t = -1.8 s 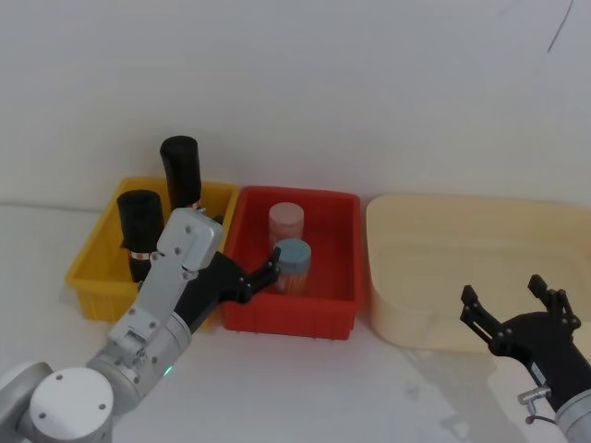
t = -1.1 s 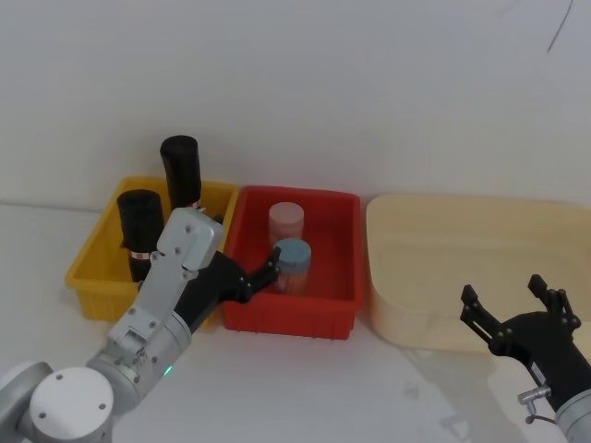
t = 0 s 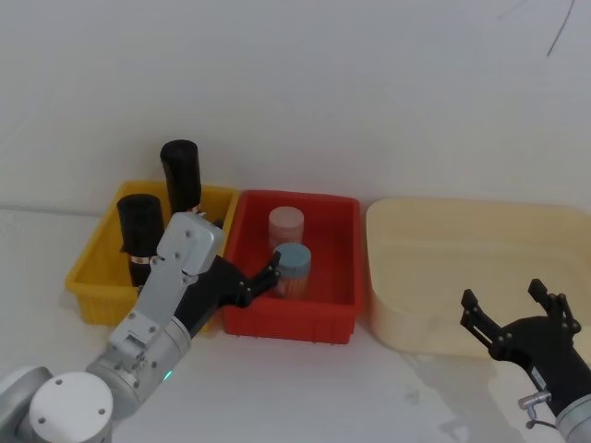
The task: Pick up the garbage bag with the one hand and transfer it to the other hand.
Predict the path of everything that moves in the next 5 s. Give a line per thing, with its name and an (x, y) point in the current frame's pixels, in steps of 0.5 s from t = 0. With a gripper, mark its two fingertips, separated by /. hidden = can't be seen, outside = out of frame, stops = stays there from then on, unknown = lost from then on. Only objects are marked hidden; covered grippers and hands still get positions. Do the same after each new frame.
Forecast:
left gripper: (220, 221)/(278, 254) (200, 206)/(262, 243) (163, 196)/(228, 237) (72, 204)/(138, 242) (62, 207)/(124, 237) (82, 210)/(132, 242) (97, 208)/(142, 239) (109, 203)/(154, 230) (120, 198)/(165, 221) (126, 199)/(151, 218) (128, 199)/(146, 217)
right gripper: (467, 293)/(535, 282) (437, 281)/(500, 271) (404, 267)/(462, 257) (358, 247)/(414, 236) (330, 245)/(385, 231) (315, 246)/(371, 230) (312, 244)/(368, 227) (312, 240)/(368, 223) (312, 235)/(368, 220) (300, 232)/(357, 218) (274, 241)/(330, 223)

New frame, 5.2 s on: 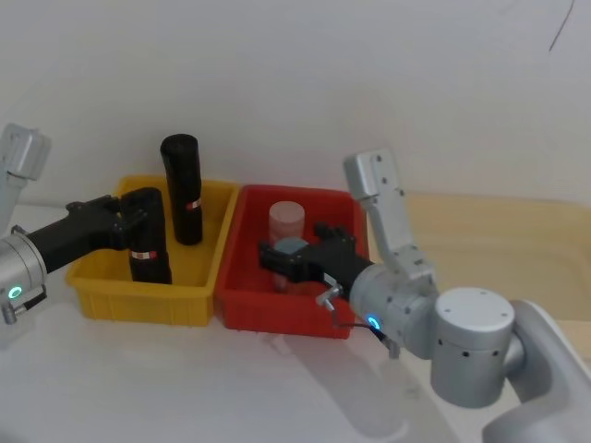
black garbage bag roll: (145, 240) (145, 240) (145, 240) (145, 240) (145, 240) (145, 240) (145, 240) (149, 219) (159, 165) (190, 101) (241, 83)
toothpick jar with blue lid: (292, 269) (292, 269) (292, 269) (292, 269) (292, 269) (292, 269) (295, 268) (297, 250) (306, 206) (364, 146) (455, 174)
left gripper: (128, 199)/(145, 216) (128, 200)/(144, 216) (128, 203)/(144, 219) (128, 203)/(144, 219) (128, 203)/(144, 219) (128, 203)/(144, 219) (128, 203)/(144, 219) (130, 179)/(146, 195) (136, 118)/(152, 135) (162, 47)/(174, 64) (209, 26)/(216, 42)
right gripper: (262, 246)/(318, 226) (249, 246)/(304, 224) (259, 248)/(312, 225) (269, 254)/(320, 232) (272, 263)/(323, 241) (273, 263)/(318, 246) (276, 262)/(312, 247) (279, 243)/(315, 229) (288, 195)/(326, 181) (345, 135)/(389, 123) (437, 162)/(482, 154)

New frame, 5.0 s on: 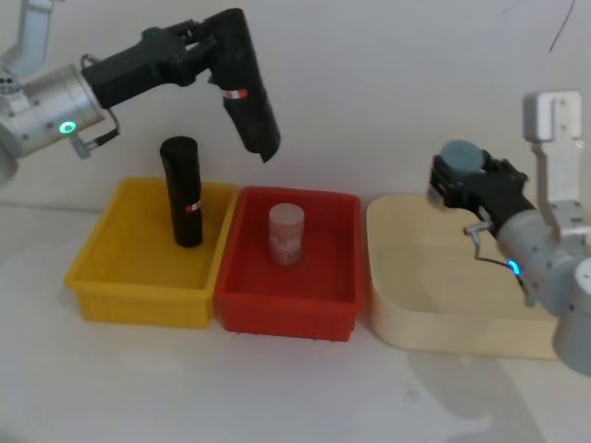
black garbage bag roll: (241, 83) (294, 84) (308, 85) (311, 86) stops
toothpick jar with blue lid: (455, 174) (510, 193) (480, 265) (466, 278) (458, 285) (458, 285) (458, 285) (458, 285) (458, 285) hidden hidden
left gripper: (209, 26)/(216, 42) (262, 26)/(265, 38) (278, 26)/(280, 38) (281, 26)/(283, 38) stops
right gripper: (437, 162)/(482, 154) (492, 177)/(539, 175) (504, 177)/(568, 179) (469, 160)/(534, 157) (410, 144)/(478, 132) (339, 135)/(407, 111) (302, 129)/(370, 99) (281, 122)/(347, 93) (272, 119)/(338, 90) (278, 114)/(333, 90) (287, 108)/(329, 92)

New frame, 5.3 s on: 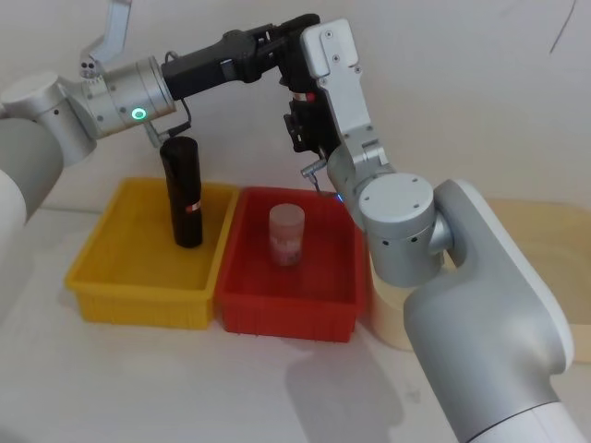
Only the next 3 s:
black garbage bag roll: (311, 90) (311, 90) (333, 82) (408, 89) (482, 142) (516, 235) (537, 265)
left gripper: (283, 30)/(284, 42) (285, 28)/(291, 43) (291, 21)/(306, 41) (294, 18)/(314, 39) stops
right gripper: (293, 104)/(327, 92) (293, 103)/(327, 91) (315, 96)/(350, 86) (386, 102)/(424, 94) (456, 126)/(504, 117) (482, 152)/(548, 141) (486, 162)/(551, 150)

